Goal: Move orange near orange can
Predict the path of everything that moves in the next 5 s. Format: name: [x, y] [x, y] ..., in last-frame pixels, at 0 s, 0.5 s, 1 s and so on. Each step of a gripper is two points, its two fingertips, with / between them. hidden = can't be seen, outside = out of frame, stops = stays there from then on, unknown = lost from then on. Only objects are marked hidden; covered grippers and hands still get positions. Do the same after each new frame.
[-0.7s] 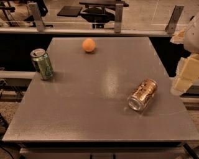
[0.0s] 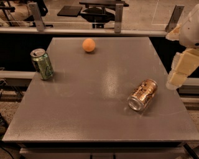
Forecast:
robot gripper: [170, 87]/[167, 37] [154, 74]/[154, 30] [137, 60]/[141, 23] [119, 54]/[124, 31] [105, 52]/[109, 34] [98, 51]/[102, 35] [92, 50]/[96, 37] [88, 51]/[92, 39] [87, 51]/[90, 41] [86, 51]/[88, 43] [88, 49]/[89, 42]

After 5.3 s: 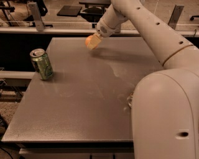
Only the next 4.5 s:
orange: [92, 42] [100, 42] [108, 48] [115, 55] [122, 61] [125, 66] [125, 71] [123, 73] [122, 74] [124, 76]
robot gripper: [89, 48]/[90, 42] [98, 49]/[98, 42] [107, 56]/[106, 48] [115, 64]/[113, 54] [122, 70]/[120, 60] [124, 76]/[122, 66] [124, 81]/[123, 71] [122, 83]/[121, 73] [121, 83]/[120, 74] [123, 85]/[123, 76]

